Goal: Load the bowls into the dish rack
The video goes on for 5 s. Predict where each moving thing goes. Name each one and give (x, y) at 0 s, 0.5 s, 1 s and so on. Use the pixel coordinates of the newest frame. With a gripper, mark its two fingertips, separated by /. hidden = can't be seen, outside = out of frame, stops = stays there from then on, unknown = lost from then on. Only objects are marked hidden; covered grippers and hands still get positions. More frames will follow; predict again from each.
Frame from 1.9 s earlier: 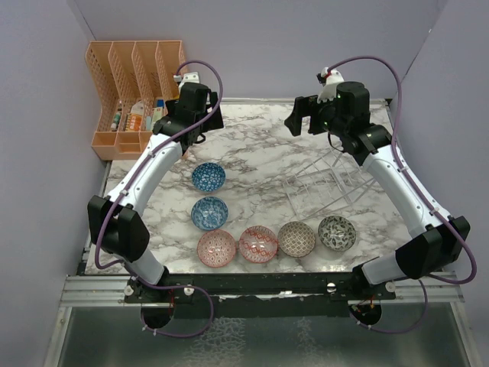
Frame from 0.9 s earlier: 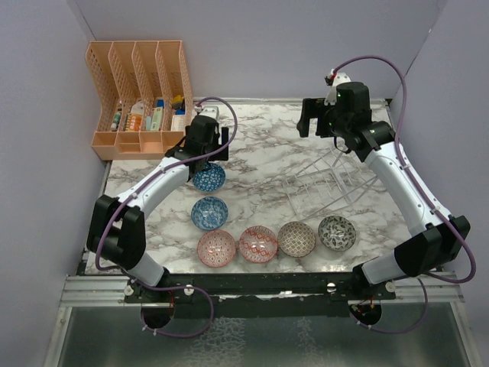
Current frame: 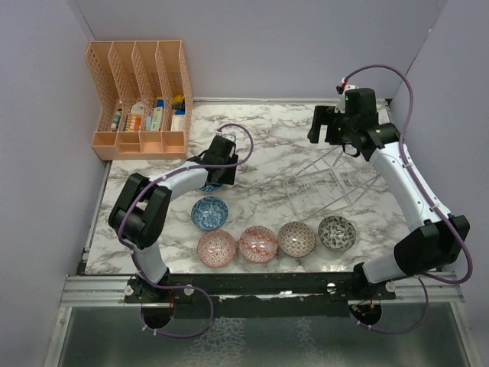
blue bowl with red-patterned outside: (208, 177) hidden (213, 166) (238, 153) (283, 176) (296, 181) (305, 185) (311, 183) (307, 189) (306, 183) (305, 171)
robot's left gripper: (218, 177)/(231, 179) (223, 176)/(225, 177) (225, 174)/(226, 174) (251, 137)/(251, 137) (278, 157)/(279, 157) (292, 161)/(292, 160) (301, 170)/(301, 169) (304, 168)/(304, 167) (302, 174)/(302, 173) (299, 168)/(298, 167) (297, 146)/(296, 146)
robot's right gripper: (310, 136)/(336, 136) (313, 138)/(338, 139) (326, 125)/(340, 126) (330, 120)/(349, 123) (334, 138)/(353, 141) (337, 120)/(360, 123) (328, 131)/(349, 134) stops

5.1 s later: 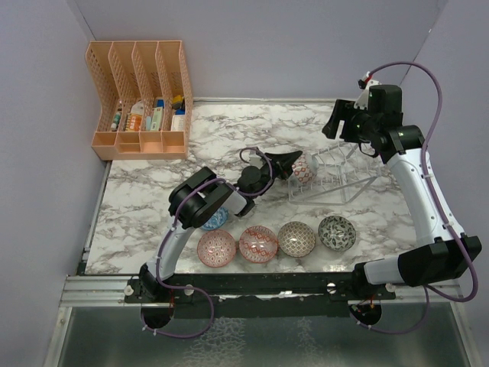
robot's left gripper: (302, 153)/(301, 152) (298, 158)/(297, 157) (299, 155)/(299, 155) (301, 159)/(301, 159) (305, 168)/(303, 160) (303, 176)/(299, 158) (295, 170)/(296, 149) (274, 176)/(287, 159) (232, 183)/(252, 173) (214, 207)/(227, 204) (217, 212)/(230, 210)

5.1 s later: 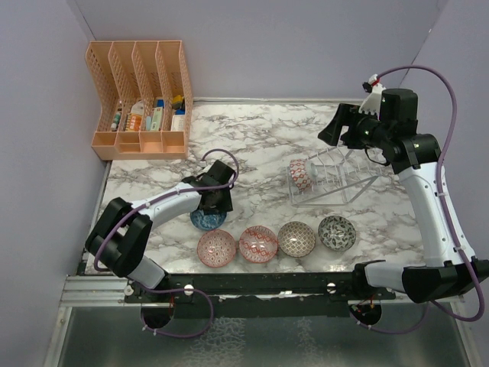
blue floral bowl with dotted outside: (209, 213) (203, 207) (211, 198) (243, 170) (283, 143) (313, 156) (315, 160) (315, 165) stops
robot's left gripper: (219, 212)/(229, 210) (223, 206)/(223, 206) (232, 201)/(232, 201) (256, 164)/(256, 163) (285, 124)/(285, 124) (311, 142)/(311, 142) (314, 148)/(314, 147) (312, 151)/(312, 151) (312, 153)/(312, 153) (312, 151)/(312, 150) (314, 155)/(313, 153)
robot's right gripper: (320, 135)/(341, 137) (321, 136)/(342, 138) (322, 136)/(344, 138) (325, 126)/(347, 129) (327, 111)/(348, 115) (329, 106)/(351, 111) (329, 107)/(352, 111) (329, 108)/(352, 112) (328, 108)/(351, 112) (327, 111)/(349, 115) (325, 114)/(348, 118)

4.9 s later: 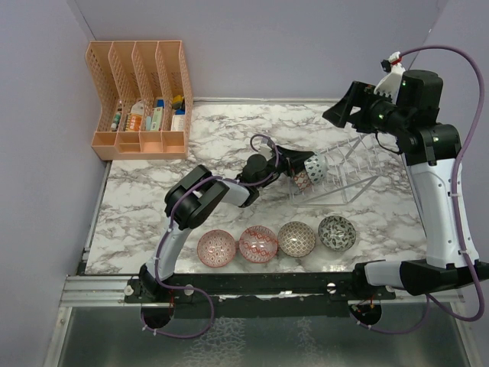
robot's left gripper: (314, 155)/(313, 153) (313, 159)/(314, 155) (316, 160)/(317, 153) (314, 164)/(318, 156) (311, 162)/(317, 154) (306, 162)/(314, 153) (304, 161)/(313, 152) (304, 161)/(313, 152) (302, 161)/(312, 151) (298, 158)/(308, 149) (289, 155)/(298, 145)

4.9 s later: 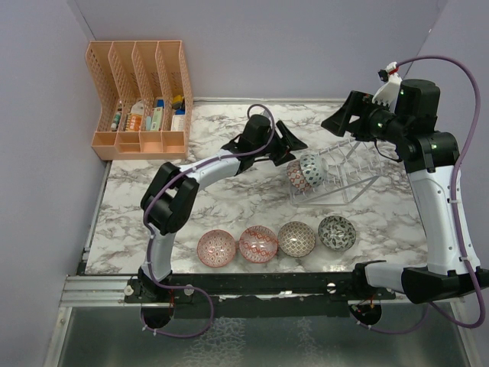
robot's left gripper: (296, 156)/(305, 146) (282, 164)/(291, 154) (286, 165)/(294, 153) (287, 166)/(295, 154) (286, 170)/(293, 158) (287, 169)/(295, 157) (294, 161)/(301, 149) (294, 169)/(302, 157) (288, 173)/(300, 156) (280, 166)/(292, 149) (248, 176)/(269, 168)

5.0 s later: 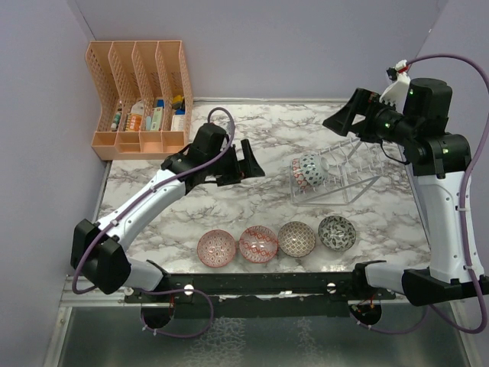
pink floral bowl with dotted outside: (216, 248) (216, 248) (216, 248) (216, 248) hidden hidden hidden (262, 168) (307, 147) (325, 146) (331, 152)
robot's left gripper: (243, 181)/(264, 175) (214, 223)/(235, 220) (225, 245)/(243, 248) (224, 259)/(240, 265) (223, 259)/(228, 261) (223, 255)/(225, 256) (249, 210)/(249, 210) (275, 163)/(275, 163) (304, 139)/(304, 139) (319, 135)/(319, 135) (325, 143)/(325, 143)
robot's right gripper: (325, 122)/(350, 127) (321, 131)/(345, 139) (317, 147)/(340, 155) (317, 141)/(339, 149) (316, 142)/(339, 149) (317, 141)/(339, 148) (320, 124)/(343, 129) (324, 101)/(347, 107) (324, 77)/(344, 85) (328, 76)/(346, 84) (332, 77)/(349, 84)

